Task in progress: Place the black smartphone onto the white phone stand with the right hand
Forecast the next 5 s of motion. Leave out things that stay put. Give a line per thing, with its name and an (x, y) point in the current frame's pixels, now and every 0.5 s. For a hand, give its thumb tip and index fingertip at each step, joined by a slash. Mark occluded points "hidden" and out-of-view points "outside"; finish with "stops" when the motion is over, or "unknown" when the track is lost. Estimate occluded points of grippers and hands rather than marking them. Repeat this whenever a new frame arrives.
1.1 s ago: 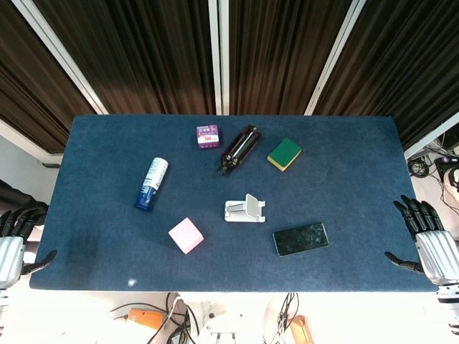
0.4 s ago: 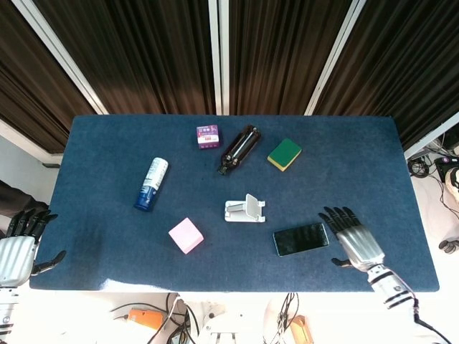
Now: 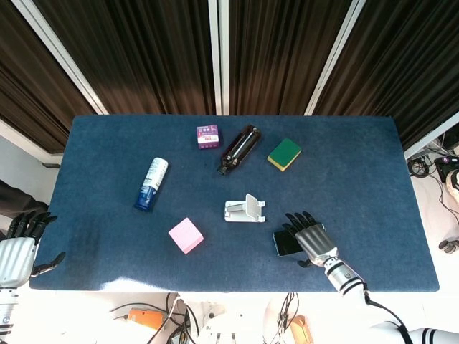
black smartphone: (301, 239) (301, 239) (301, 239) (302, 234) (297, 224) (277, 212) (259, 206) (251, 199) (251, 201) stops
right robot hand: (298, 262)/(283, 225) (288, 259)/(274, 226) (287, 255)/(276, 225) (287, 249)/(280, 220) (283, 238)/(279, 209) (265, 227)/(263, 195) (248, 219)/(247, 187) (241, 211)/(242, 180) (241, 213)/(240, 182) (240, 216)/(240, 177) (280, 216)/(283, 170)

